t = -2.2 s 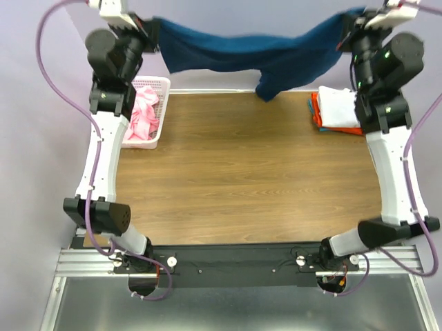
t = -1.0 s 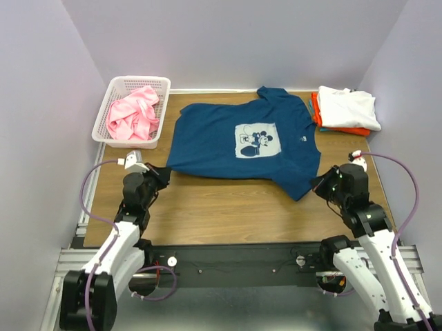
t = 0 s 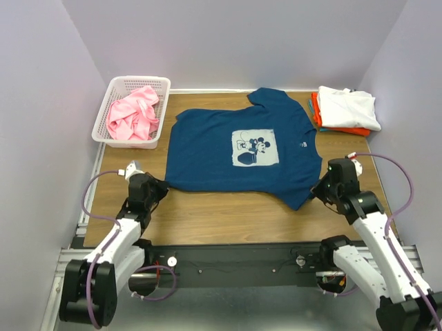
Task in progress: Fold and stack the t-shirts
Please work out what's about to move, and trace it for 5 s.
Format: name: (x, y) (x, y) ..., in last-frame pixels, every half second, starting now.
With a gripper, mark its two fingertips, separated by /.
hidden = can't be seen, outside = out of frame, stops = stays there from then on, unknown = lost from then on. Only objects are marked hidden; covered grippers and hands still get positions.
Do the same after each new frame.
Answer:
blue Mickey Mouse t-shirt: (247, 148) (246, 143) (246, 140) (247, 137) stops
robot's left gripper: (167, 182)/(167, 182) (171, 164)/(171, 164) (172, 156)/(172, 156) (168, 145)/(168, 145) (170, 145)/(170, 145) (167, 146)/(172, 141) (158, 140)/(174, 128) (139, 133)/(157, 119) (150, 125)/(170, 117) (159, 124)/(177, 120) (155, 140)/(172, 129)
robot's right gripper: (313, 188)/(313, 188) (310, 160)/(310, 160) (308, 145)/(308, 145) (308, 140)/(308, 140) (302, 127)/(302, 127) (292, 122)/(293, 122) (283, 120)/(304, 122) (293, 120)/(316, 125) (296, 126)/(318, 131) (292, 127)/(313, 131) (288, 131)/(309, 134)

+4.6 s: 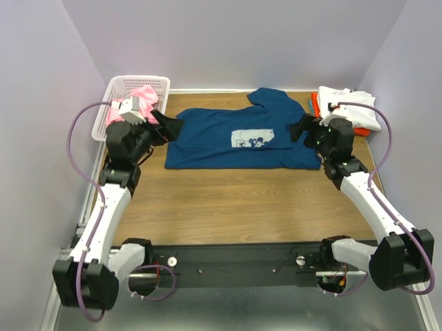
blue Mickey Mouse t-shirt: (247, 134) (247, 134) (247, 134) (247, 134) (247, 142) (250, 155) (251, 159) stops
robot's left gripper: (164, 124)/(182, 119) (152, 148)/(169, 137) (160, 157)/(178, 147) (176, 153)/(193, 145) (177, 160)/(195, 152) (179, 182)/(198, 174) (161, 169)/(180, 158) (168, 174)/(187, 165) stops
robot's right gripper: (291, 127)/(312, 131) (288, 132)/(308, 136) (282, 143)/(301, 148) (278, 145)/(296, 151) (279, 154)/(296, 163) (287, 177)/(304, 188) (288, 168)/(306, 179) (292, 171)/(303, 178) (296, 172)/(297, 172) (288, 158)/(288, 158) (270, 146)/(271, 146)

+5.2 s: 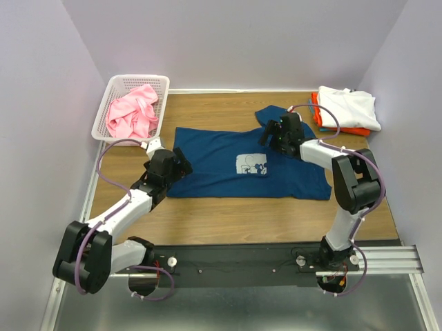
blue Mickey Mouse t-shirt: (251, 159) (252, 163) (253, 167) (253, 173) stops
robot's left gripper: (170, 172)/(189, 163) (182, 164)/(201, 156) (188, 174)/(206, 167) (180, 180)/(199, 171) (176, 140)/(195, 131) (178, 143)/(196, 135) (175, 144)/(192, 136) (173, 144)/(191, 135) (172, 144)/(185, 137) (176, 142)/(179, 140) (178, 143)/(178, 143)
robot's right gripper: (259, 141)/(276, 148) (268, 152)/(286, 159) (273, 173)/(291, 181) (277, 172)/(295, 179) (269, 132)/(288, 140) (274, 137)/(292, 145) (278, 142)/(296, 151) (280, 136)/(297, 145) (281, 123)/(298, 131) (281, 125)/(299, 133) (281, 115)/(300, 122)

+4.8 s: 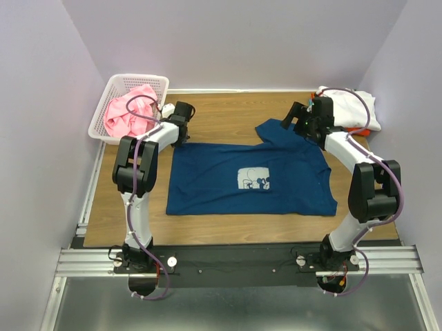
blue Mickey Mouse t-shirt: (254, 174) (254, 174) (254, 174) (254, 174) (254, 170) (253, 165) (253, 169) (254, 173) stops
robot's left gripper: (176, 143)/(176, 143) (179, 138)/(179, 138) (179, 143)/(179, 143) (179, 142)/(179, 142) (179, 139)/(179, 139) (179, 140)/(179, 140) (180, 149)/(180, 149) (178, 157)/(178, 157) (177, 161)/(177, 161) (179, 178)/(179, 178) (168, 182)/(187, 172)
robot's right gripper: (282, 123)/(300, 131) (271, 106)/(290, 107) (264, 118)/(280, 117) (276, 122)/(276, 122) (283, 99)/(283, 99) (282, 110)/(282, 110) (293, 118)/(293, 118) (305, 131)/(305, 131) (311, 136)/(311, 136) (312, 150)/(312, 150) (306, 164)/(328, 173)

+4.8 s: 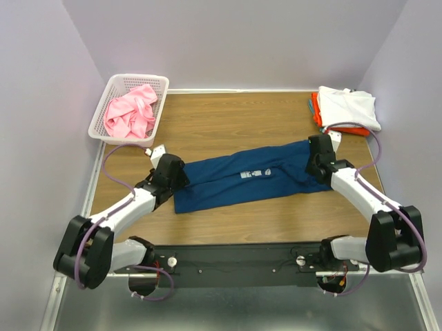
robot's left gripper: (172, 183)/(186, 176) (174, 175)/(193, 166) (182, 179)/(202, 173) (180, 180)/(200, 173) (174, 181)/(194, 174) stops
robot's right gripper: (312, 167)/(319, 170) (298, 156)/(319, 165) (282, 166)/(302, 173) (273, 179)/(292, 184) (273, 184)/(290, 188) (275, 175)/(294, 181) (277, 173)/(296, 180) (283, 171)/(289, 173) (284, 178)/(284, 178) (274, 186)/(274, 186) (259, 185)/(275, 191)

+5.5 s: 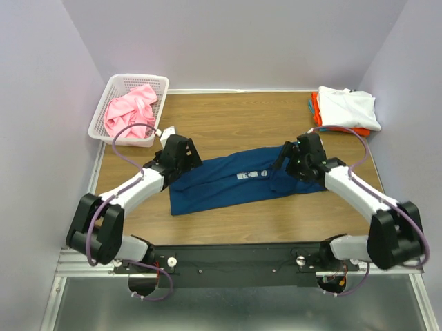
blue Mickey Mouse t-shirt: (251, 178) (245, 170) (239, 162) (244, 164) stops
robot's left gripper: (179, 167)/(198, 159) (184, 182)/(204, 176) (217, 211)/(237, 207) (239, 222)/(259, 221) (229, 216)/(251, 216) (211, 217)/(233, 215) (212, 219)/(233, 217) (218, 221)/(231, 220) (224, 226)/(224, 226) stops
robot's right gripper: (273, 166)/(292, 175) (260, 145)/(279, 153) (235, 125)/(251, 125) (231, 120)/(247, 117) (234, 114)/(250, 110) (235, 120)/(251, 116) (243, 111)/(260, 107) (255, 120)/(275, 120) (270, 158)/(290, 163) (261, 208)/(281, 210) (267, 224)/(278, 225)

